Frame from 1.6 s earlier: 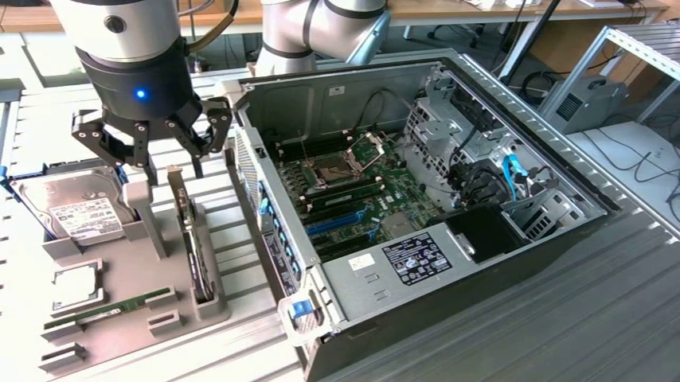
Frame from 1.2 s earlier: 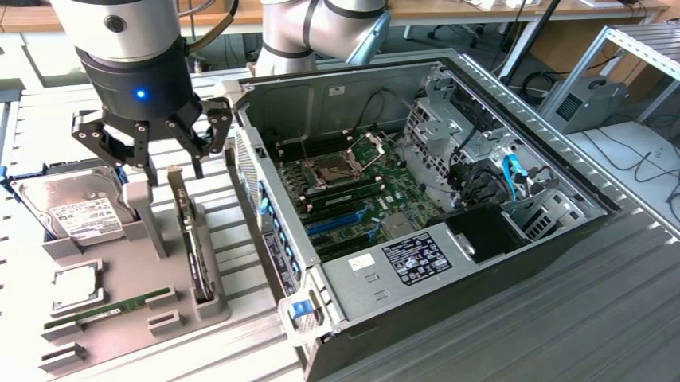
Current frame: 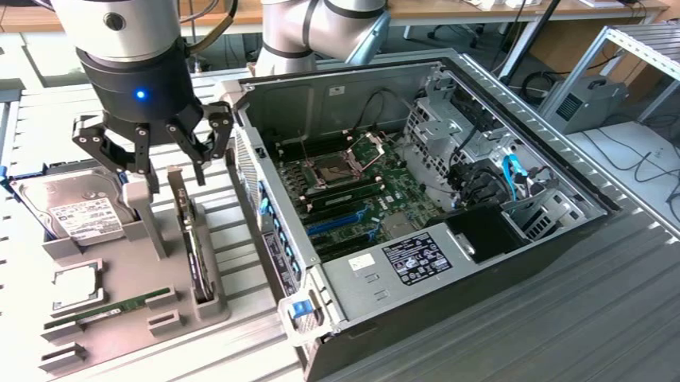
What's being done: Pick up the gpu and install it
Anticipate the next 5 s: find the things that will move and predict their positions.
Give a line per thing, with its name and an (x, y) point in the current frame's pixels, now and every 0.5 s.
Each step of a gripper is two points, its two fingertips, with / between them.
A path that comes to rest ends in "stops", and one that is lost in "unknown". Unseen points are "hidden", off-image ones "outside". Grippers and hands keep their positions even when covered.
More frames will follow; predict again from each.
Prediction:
gripper: (200, 180)/(159, 187) (201, 182)/(159, 190) (202, 186)/(160, 193) (203, 191)/(162, 199) (205, 199)/(164, 206) (206, 203)/(166, 211) (207, 206)/(167, 214) (207, 208)/(168, 216) (207, 210)/(168, 218) stops

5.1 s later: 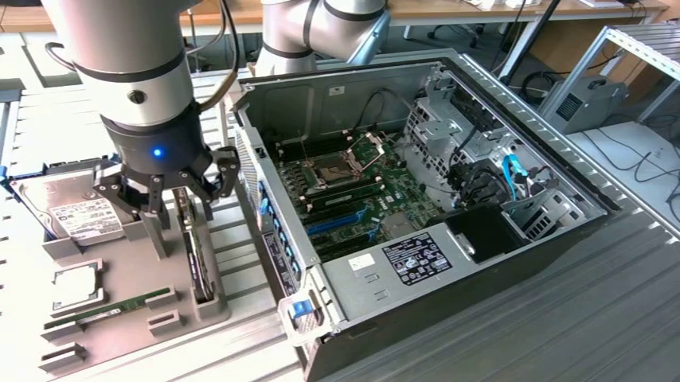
gripper: (209, 215)/(170, 223) (209, 217)/(171, 225) (209, 218)/(171, 226) (209, 219)/(171, 227) (210, 221)/(172, 229) (209, 222)/(171, 231) (208, 224)/(171, 232) (208, 226)/(171, 234) (208, 228)/(171, 236) stops

